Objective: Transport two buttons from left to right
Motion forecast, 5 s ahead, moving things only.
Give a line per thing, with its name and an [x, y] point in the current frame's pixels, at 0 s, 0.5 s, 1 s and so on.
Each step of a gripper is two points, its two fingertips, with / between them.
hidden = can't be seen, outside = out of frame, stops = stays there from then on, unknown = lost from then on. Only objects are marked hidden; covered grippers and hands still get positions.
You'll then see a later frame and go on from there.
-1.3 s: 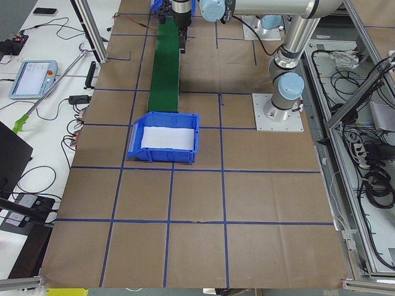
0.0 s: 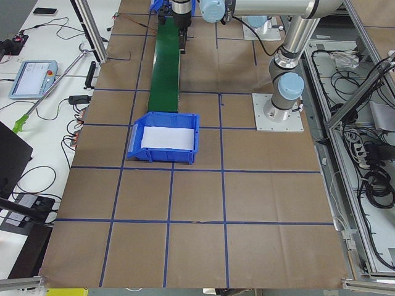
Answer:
robot's right gripper: outside outside [167, 0]/outside [167, 1]/outside outside outside outside outside stops

